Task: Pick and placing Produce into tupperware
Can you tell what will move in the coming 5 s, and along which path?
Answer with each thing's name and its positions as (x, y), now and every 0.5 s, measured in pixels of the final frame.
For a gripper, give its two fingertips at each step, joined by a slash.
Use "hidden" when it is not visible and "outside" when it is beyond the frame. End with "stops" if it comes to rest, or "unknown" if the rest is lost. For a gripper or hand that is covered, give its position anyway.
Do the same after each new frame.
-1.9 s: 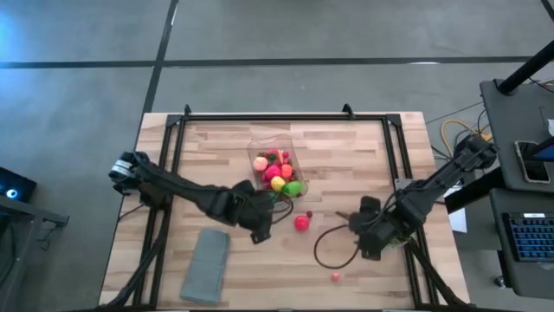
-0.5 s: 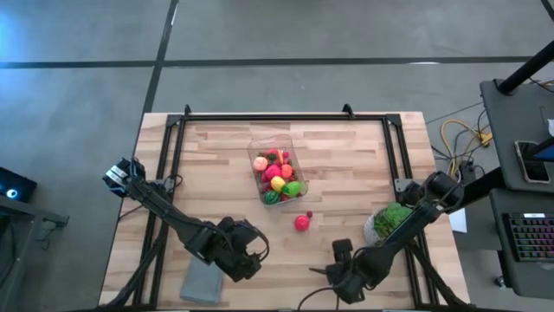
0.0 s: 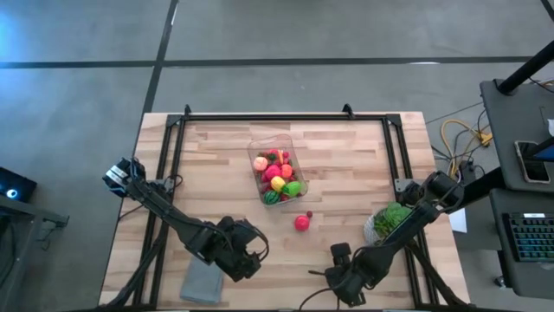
robot's left gripper: (249, 237)/(260, 254) (249, 237)/(260, 254) (249, 237)/(260, 254) (250, 237)/(260, 254) (249, 237)/(260, 254) (246, 229)/(257, 246) (248, 225)/(258, 243) (249, 222)/(259, 240) (249, 202)/(257, 222) (265, 205)/(268, 223) (245, 200)/(249, 216)
robot's right gripper: (339, 285)/(335, 271) (337, 282)/(334, 268) (335, 281)/(333, 270) (335, 279)/(333, 272) (304, 241)/(304, 236) (283, 184)/(287, 176) (314, 211)/(315, 199) (317, 217)/(318, 207) (316, 222)/(317, 212) (323, 232)/(324, 220) (319, 224)/(319, 214)

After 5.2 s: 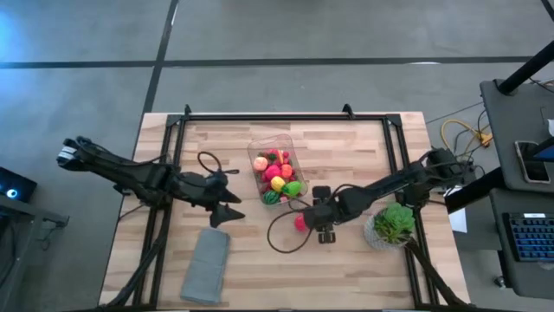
robot's left gripper: (242, 201)/(245, 215) (243, 205)/(244, 217) (242, 205)/(244, 217) (242, 205)/(244, 217) (242, 205)/(244, 218) (242, 205)/(243, 218) (242, 206)/(243, 218) (242, 206)/(243, 218) (242, 206)/(243, 218) (249, 209)/(252, 223) (276, 218)/(273, 237)
robot's right gripper: (314, 222)/(313, 212) (315, 218)/(312, 209) (308, 220)/(305, 210) (301, 220)/(300, 211) (305, 219)/(306, 210) (304, 219)/(305, 209) (304, 216)/(304, 211) (298, 215)/(299, 210) (274, 179)/(277, 172) (283, 168)/(289, 156) (328, 180)/(337, 167)

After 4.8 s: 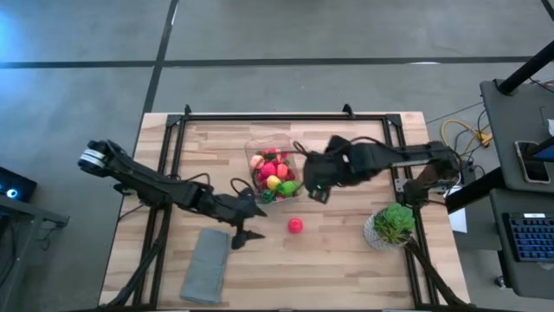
robot's left gripper: (265, 215)/(264, 234) (289, 223)/(285, 241) (297, 224)/(293, 242) (297, 214)/(295, 231) (301, 215)/(298, 232) (302, 217)/(300, 234) (296, 221)/(292, 237) (297, 222)/(293, 239) (300, 218)/(294, 234) (299, 221)/(293, 237) (298, 222)/(292, 237)
robot's right gripper: (314, 173)/(321, 159) (348, 183)/(360, 173) (362, 179)/(372, 171) stops

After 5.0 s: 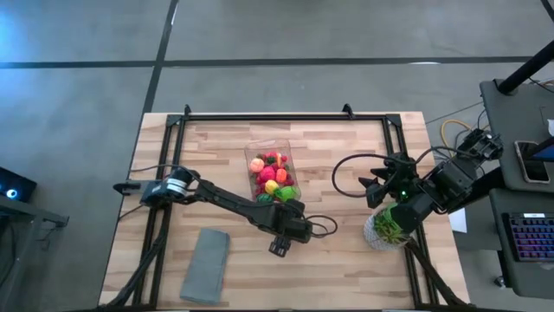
robot's left gripper: (298, 222)/(292, 237) (299, 223)/(293, 238) (298, 222)/(292, 238) (297, 222)/(291, 236) (301, 221)/(296, 234) (303, 174)/(304, 189) (267, 158)/(274, 170) (267, 162)/(275, 177) (264, 157)/(275, 173) (277, 184)/(275, 201) (242, 176)/(233, 194)
robot's right gripper: (360, 178)/(371, 171) (359, 179)/(370, 171) (359, 180)/(370, 172) (359, 180)/(370, 172) (359, 180)/(370, 172) (359, 180)/(370, 172) (360, 181)/(371, 173) (360, 184)/(371, 175) (361, 195)/(370, 184) (363, 198)/(363, 186) (381, 191)/(373, 179)

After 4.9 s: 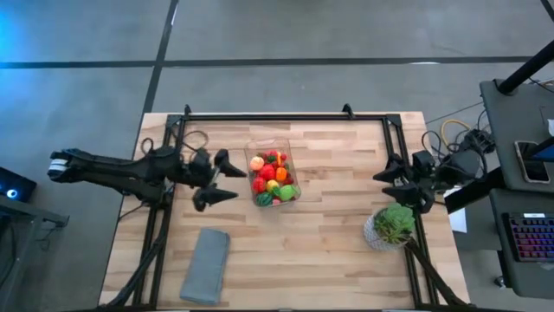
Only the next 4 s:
robot's left gripper: (248, 174)/(241, 192) (231, 174)/(223, 190) (219, 177)/(213, 191) (223, 189)/(220, 201) (225, 191)/(223, 203) stops

